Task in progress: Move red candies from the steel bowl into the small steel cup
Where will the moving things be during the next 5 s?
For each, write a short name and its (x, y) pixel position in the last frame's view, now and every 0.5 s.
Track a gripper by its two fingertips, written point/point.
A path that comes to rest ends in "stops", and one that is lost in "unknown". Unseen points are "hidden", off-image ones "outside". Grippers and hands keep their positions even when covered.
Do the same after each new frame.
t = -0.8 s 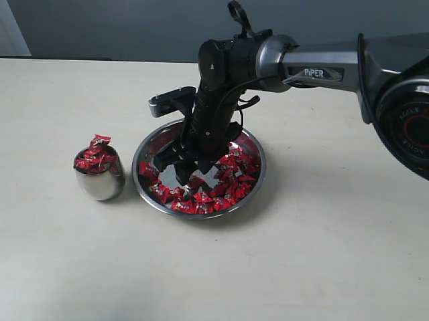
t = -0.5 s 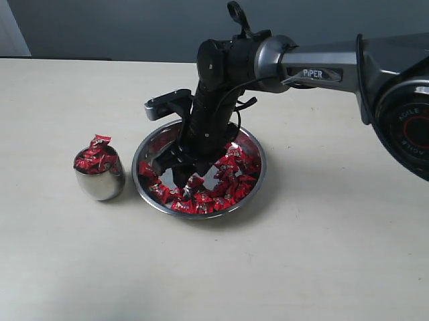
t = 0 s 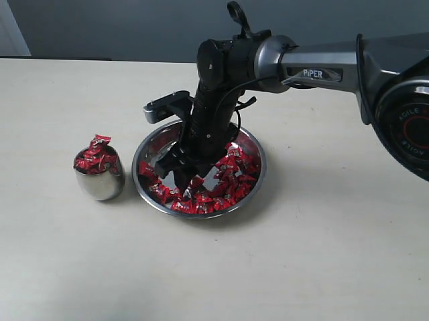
red wrapped candy: (194, 182) (194, 182) (194, 182) hidden (172, 160) hidden (88, 153) hidden hidden hidden hidden
robot's right gripper: (175, 190)/(196, 178) (176, 162)/(188, 154) (176, 182)/(196, 169) (179, 196)/(198, 183) (182, 183)/(188, 179) (107, 158)/(115, 153) (89, 149)/(97, 144) (85, 149)/(93, 144) (89, 160)/(97, 155) (87, 159)/(95, 154) (89, 165)/(97, 160)

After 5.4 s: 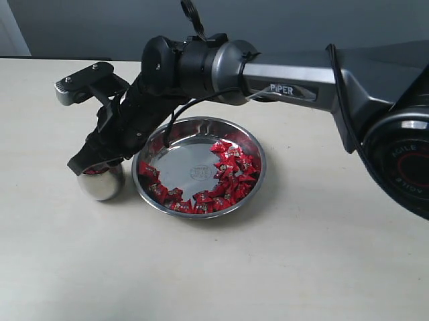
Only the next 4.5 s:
robot's right gripper: (86, 169)/(101, 159) (81, 170)/(99, 159) (79, 162)/(97, 151) (79, 167)/(97, 156) (96, 164)/(112, 150) (108, 155)/(122, 141) (156, 84)/(156, 84) (267, 138)/(267, 138) (374, 93)/(374, 93) outside

